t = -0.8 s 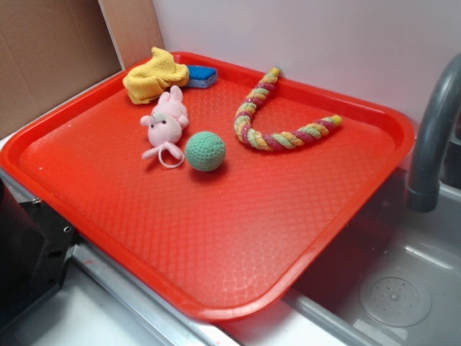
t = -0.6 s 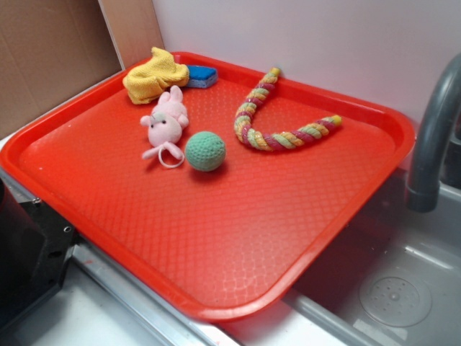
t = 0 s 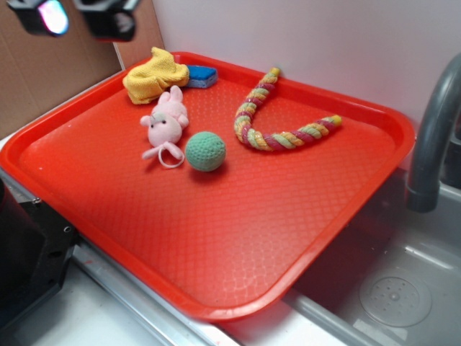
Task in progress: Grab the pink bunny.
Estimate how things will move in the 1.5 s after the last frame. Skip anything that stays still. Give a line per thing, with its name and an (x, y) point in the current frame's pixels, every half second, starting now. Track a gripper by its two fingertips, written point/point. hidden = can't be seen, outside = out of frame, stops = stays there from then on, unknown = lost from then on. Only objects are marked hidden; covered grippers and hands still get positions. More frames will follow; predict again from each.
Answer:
pink plush bunny: (166, 125) (162, 122) (143, 103) (123, 84)
black robot gripper: (52, 34)/(111, 39) (90, 67)/(152, 55) (94, 75)/(149, 70) (99, 83)/(146, 86)

